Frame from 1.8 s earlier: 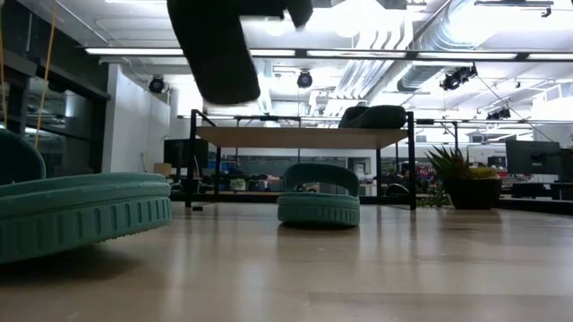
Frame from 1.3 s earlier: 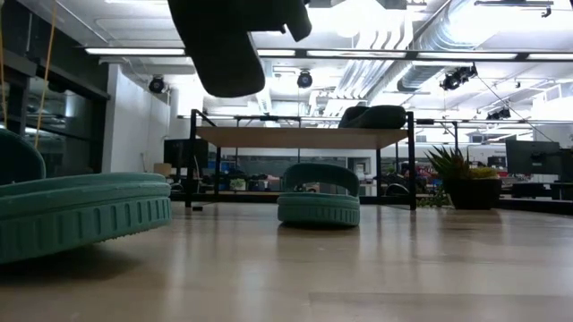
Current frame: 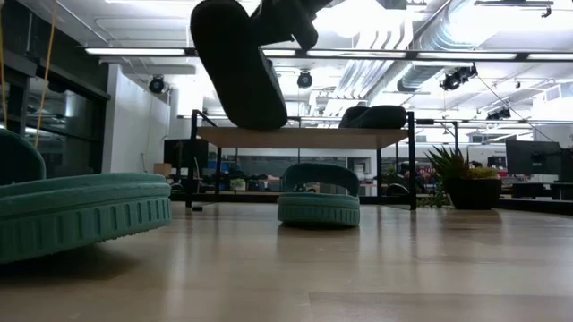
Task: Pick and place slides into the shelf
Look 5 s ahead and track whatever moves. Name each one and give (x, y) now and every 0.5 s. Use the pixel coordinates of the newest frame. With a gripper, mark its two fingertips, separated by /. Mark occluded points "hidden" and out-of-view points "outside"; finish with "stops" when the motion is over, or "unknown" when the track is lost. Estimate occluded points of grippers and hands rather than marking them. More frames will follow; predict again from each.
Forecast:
black slide sandal: (238, 63) (258, 69) (278, 74) (295, 78) (313, 81) (315, 94) (316, 98) (317, 99) (320, 102) (324, 109) (325, 109)
robot's left gripper: (214, 1)/outside (192, 16)/(193, 13) (178, 46)/(179, 42) (185, 47)/(186, 43) (188, 53)/(188, 49) stops
robot's right gripper: (237, 45)/(237, 44) (255, 26)/(255, 25) (275, 56)/(275, 55) (315, 45)/(315, 44) (320, 66)/(320, 65) (319, 81)/(319, 80) (318, 87)/(318, 85) (318, 92)/(318, 89) (322, 97)/(322, 90) (338, 114)/(337, 107) (351, 104)/(349, 101)

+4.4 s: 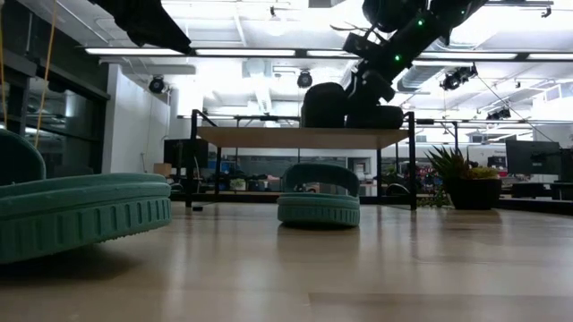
black slide sandal: (323, 109) (325, 107) (327, 116) (328, 117) (328, 117) (328, 117) (331, 117) stops
robot's right gripper: (336, 114)/(335, 107) (347, 103)/(345, 99) (350, 103)/(349, 98) (326, 81)/(328, 77) (298, 93)/(302, 91) (290, 117)/(293, 113) (305, 122)/(308, 117) (287, 114)/(289, 110) (267, 64)/(269, 66) (283, 47)/(284, 46) (316, 93)/(315, 82)

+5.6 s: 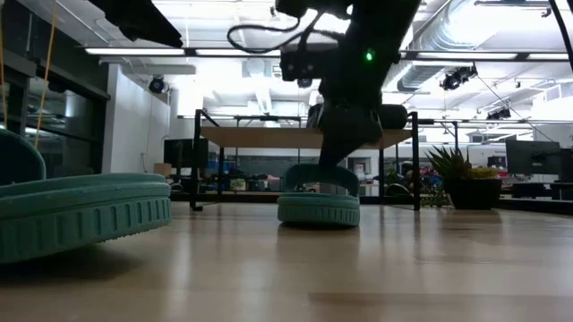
green slide sandal: (319, 198) (319, 198) (319, 198) (319, 198) (318, 195) (315, 187) (312, 179) (312, 162) (311, 124) (313, 92) (304, 69)
robot's right gripper: (319, 168)/(323, 147) (304, 166)/(311, 145) (303, 188)/(311, 162) (309, 184)/(315, 167) (314, 180)/(314, 179) (314, 182)/(314, 181) (310, 171)/(310, 170) (304, 154)/(304, 153) (304, 119)/(304, 119) (300, 89)/(300, 89) (289, 31)/(289, 31)

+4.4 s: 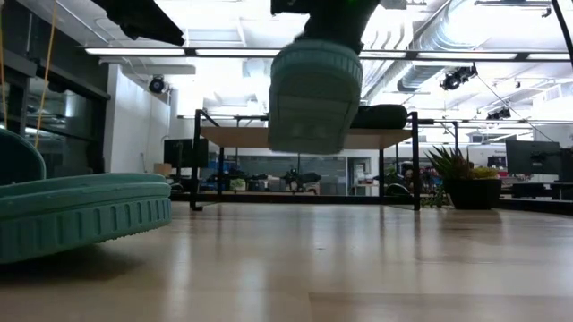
black slide sandal: (333, 117) (333, 117) (333, 117) (333, 117) (333, 117) (333, 117) (335, 117) (340, 117) stops
black slide sandal: (379, 118) (379, 118) (379, 118) (379, 118) (379, 118) (379, 118) (381, 118) (387, 118) stops
green slide sandal: (314, 97) (306, 74) (298, 51) (290, 36) (285, 59) (282, 88) (283, 108) (288, 113) (292, 117) stops
wooden shelf with black frame: (305, 158) (305, 158) (305, 158) (305, 158) (305, 158) (305, 158) (308, 158) (313, 158) stops
robot's right gripper: (303, 99)/(303, 99) (289, 41)/(289, 41) (287, 9)/(287, 9) (290, 36)/(290, 36) (286, 50)/(286, 50) (283, 81)/(283, 81) (282, 104)/(282, 104) (289, 112)/(289, 112) (289, 113)/(290, 111) (290, 108)/(293, 100) (283, 80)/(288, 73)

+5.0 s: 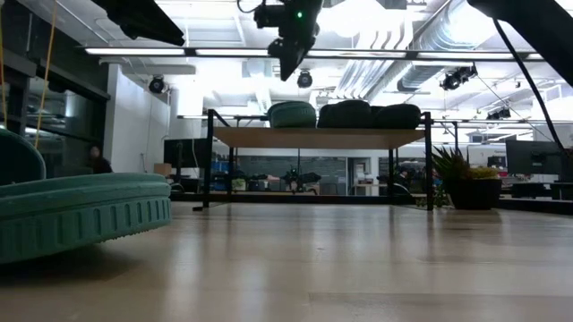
green slide sandal: (59, 205) (59, 205) (59, 205) (59, 205) (59, 205) (59, 205) (59, 205) (59, 205) (60, 214) (61, 218) (74, 212)
robot's left gripper: (183, 42)/(183, 38) (176, 52)/(176, 51) (171, 59)/(171, 58) (149, 76)/(146, 70) (126, 105)/(122, 98) (117, 121)/(114, 115) (130, 113)/(127, 106) (134, 110)/(131, 103) stops
robot's right gripper: (283, 80)/(288, 73) (272, 76)/(278, 74) (257, 57)/(262, 61) (255, 41)/(260, 45) (251, 70)/(255, 71) (195, 77)/(199, 85) (155, 27)/(152, 48) (122, 187)/(112, 165) (133, 224)/(122, 200) (136, 225)/(132, 217) (158, 223)/(158, 223)

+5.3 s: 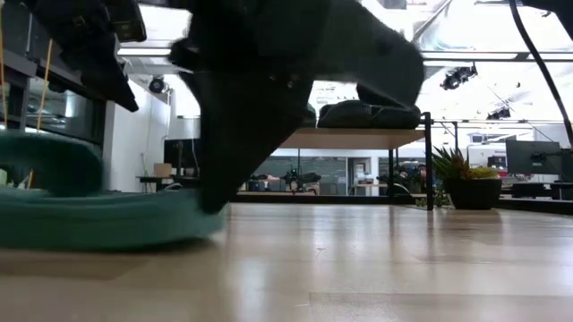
green slide sandal: (91, 204) (184, 163) (187, 142) (191, 140) (205, 171) (214, 195) (214, 195) (214, 195) (212, 194) (205, 190) (199, 187)
robot's left gripper: (136, 109)/(132, 102) (143, 102)/(140, 94) (151, 91)/(149, 83) (162, 44)/(157, 33) (164, 45)/(158, 42) (164, 68)/(160, 67) (175, 126)/(171, 134) (191, 134)/(186, 138) (199, 150)/(190, 159) (210, 159)/(206, 177) (199, 182)/(198, 203)
robot's right gripper: (206, 205)/(206, 205) (232, 112)/(232, 112) (233, 70)/(233, 70) (239, 62)/(239, 62) (245, 21)/(245, 21) (271, 30)/(271, 30) (301, 23)/(301, 23) (304, 3)/(304, 3) outside outside outside

